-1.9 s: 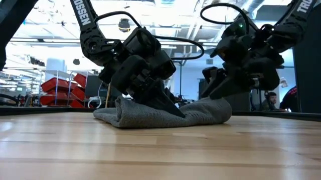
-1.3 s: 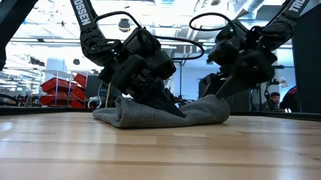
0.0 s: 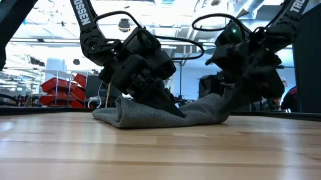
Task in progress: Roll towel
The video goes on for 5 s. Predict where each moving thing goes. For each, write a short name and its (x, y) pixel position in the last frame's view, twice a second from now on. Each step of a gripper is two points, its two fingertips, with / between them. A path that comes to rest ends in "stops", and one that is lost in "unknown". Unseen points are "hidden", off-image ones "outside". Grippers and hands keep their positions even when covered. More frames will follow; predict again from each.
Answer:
gray towel: (163, 114) (165, 114) (166, 114) (167, 114) (166, 114) (163, 113) (144, 113) (129, 112) (124, 112) (125, 113) (129, 113)
left gripper: (185, 118)/(179, 110) (185, 118)/(179, 110) (185, 118)/(179, 110) (185, 117)/(179, 110) (186, 117)/(180, 110) (180, 118)/(177, 110) (151, 118)/(164, 109) (132, 118)/(154, 109) (129, 118)/(152, 110) (131, 118)/(154, 110) (134, 117)/(154, 110)
right gripper: (220, 112)/(207, 102) (218, 113)/(212, 104) (217, 113)/(217, 105) (216, 114)/(221, 107) (216, 111)/(220, 105) (224, 100)/(222, 97) (215, 82)/(201, 84) (198, 90)/(180, 86) (189, 106)/(172, 94) (190, 116)/(176, 100) (188, 112)/(186, 103)

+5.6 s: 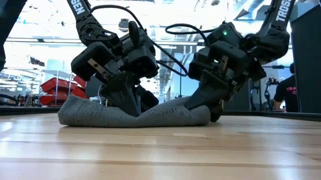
gray towel: (134, 114) (146, 115) (157, 116) (164, 116) (175, 116) (181, 116) (181, 113) (179, 112) (179, 111) (181, 111) (183, 111)
left gripper: (137, 116)/(155, 110) (141, 117)/(154, 110) (145, 117)/(153, 111) (151, 120)/(154, 111) (164, 121)/(162, 112) (169, 121)/(165, 112) (169, 120)/(165, 112) (169, 120)/(165, 112) (167, 121)/(165, 112) (168, 121)/(165, 112) (170, 120)/(166, 112)
right gripper: (185, 107)/(197, 106) (195, 111)/(204, 108) (205, 116)/(211, 110) (209, 118)/(212, 109) (220, 119)/(220, 108) (228, 119)/(226, 108) (241, 114)/(236, 103) (219, 91)/(220, 88) (224, 92)/(222, 88) (233, 102)/(229, 96) (241, 111)/(237, 105)

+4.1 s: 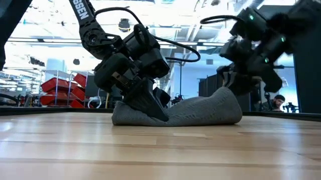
gray towel: (180, 111) (181, 111) (183, 111) (184, 111) (188, 111) (185, 110) (185, 110) (185, 111) (193, 112) stops
left gripper: (167, 121)/(165, 112) (168, 120)/(165, 112) (170, 120)/(166, 112) (171, 120)/(167, 112) (176, 120)/(169, 112) (166, 116)/(161, 109) (181, 96)/(176, 94) (190, 109)/(185, 107) (201, 115)/(196, 112) (198, 115)/(193, 112) (196, 114)/(192, 112)
right gripper: (227, 94)/(223, 89) (235, 103)/(231, 98) (241, 111)/(237, 105) (242, 113)/(238, 107) (242, 114)/(238, 108) (242, 114)/(238, 108) (242, 114)/(238, 108) (242, 115)/(238, 108) (243, 115)/(239, 109) (243, 115)/(239, 109) (252, 118)/(243, 105)

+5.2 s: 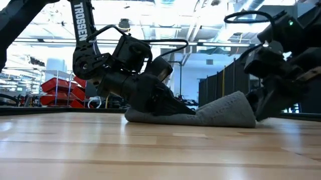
gray towel: (194, 112) (194, 112) (192, 114) (192, 115) (193, 114) (193, 114) (193, 115) (192, 117) (192, 119) (194, 119) (198, 120)
left gripper: (196, 114)/(192, 112) (196, 114)/(192, 112) (196, 114)/(192, 112) (196, 114)/(192, 112) (195, 114)/(190, 112) (194, 114)/(188, 111) stops
right gripper: (257, 120)/(245, 103) (244, 103)/(240, 97) (238, 107)/(233, 100) (244, 116)/(238, 106) (237, 102)/(234, 95) (230, 88)/(230, 83) (225, 90)/(226, 86) (222, 102)/(221, 99) (218, 115)/(217, 112) (225, 117)/(223, 115) (234, 117)/(232, 115)

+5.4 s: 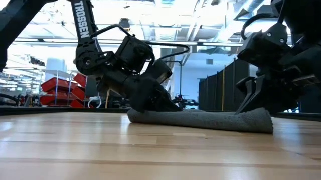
gray towel: (202, 120) (213, 120) (211, 118) (208, 116) (210, 115) (219, 115) (224, 114) (218, 114) (212, 115) (210, 117) (208, 120)
left gripper: (183, 113)/(180, 111) (184, 113)/(181, 111) (185, 111)/(182, 110) (186, 110)/(183, 109) (178, 110)/(175, 109) (167, 112)/(165, 111) (169, 114)/(167, 112) (165, 112)/(163, 111) (195, 74)/(193, 72) (219, 106)/(220, 102) (213, 119)/(217, 111)
right gripper: (237, 116)/(234, 115) (255, 115)/(252, 113) (234, 111)/(230, 108) (213, 107)/(208, 103) (203, 109)/(197, 104) (214, 114)/(210, 109) (230, 112)/(226, 108) (238, 111)/(235, 108) (236, 110)/(233, 107) (234, 111)/(232, 108) (234, 112)/(232, 109)

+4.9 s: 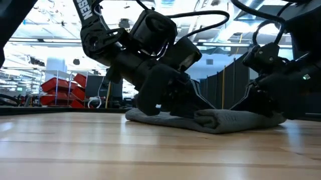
gray towel: (208, 120) (210, 120) (215, 119) (195, 116) (180, 115) (185, 116) (190, 117) (192, 117) (194, 116) stops
left gripper: (213, 119)/(217, 111) (214, 119)/(218, 111) (213, 117)/(216, 111) (207, 114)/(206, 111) (206, 112)/(202, 111) (217, 113)/(212, 111) (224, 114)/(219, 112) (228, 114)/(225, 113) (232, 115)/(229, 113) (236, 116)/(234, 113) (237, 116)/(235, 113)
right gripper: (231, 113)/(229, 110) (246, 108)/(244, 105) (255, 111)/(252, 108) (247, 101)/(245, 99) (217, 98)/(215, 96) (203, 109)/(201, 106) (215, 111)/(212, 109) (223, 111)/(221, 109) (224, 111)/(221, 109) (226, 110)/(224, 107) (236, 103)/(234, 101)

